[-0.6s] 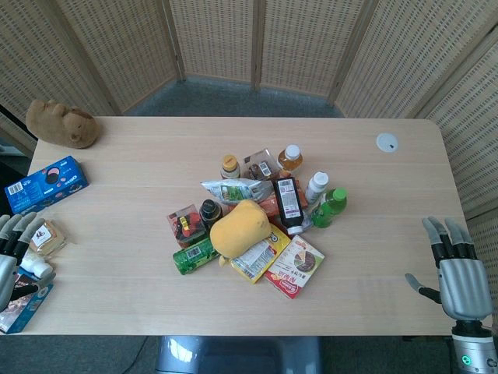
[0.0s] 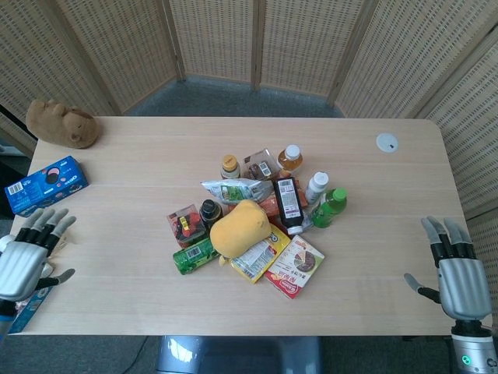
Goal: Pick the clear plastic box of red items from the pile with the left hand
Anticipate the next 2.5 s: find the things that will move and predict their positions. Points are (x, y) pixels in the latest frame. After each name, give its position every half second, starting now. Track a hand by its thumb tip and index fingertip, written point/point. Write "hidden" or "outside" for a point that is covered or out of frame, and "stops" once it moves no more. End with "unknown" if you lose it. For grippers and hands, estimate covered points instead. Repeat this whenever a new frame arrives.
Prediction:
clear plastic box of red items: (188, 226) (188, 226) (188, 226) (192, 225) (195, 224) (196, 217)
dark bottle with black cap: (212, 216) (212, 216) (212, 216) (215, 214) (218, 211) (220, 201)
left robot hand: (74, 270)/(75, 217) (145, 250)/(165, 206) (173, 238)/(197, 201) (184, 234)/(204, 203) (189, 231)/(205, 206) (188, 226)/(203, 195)

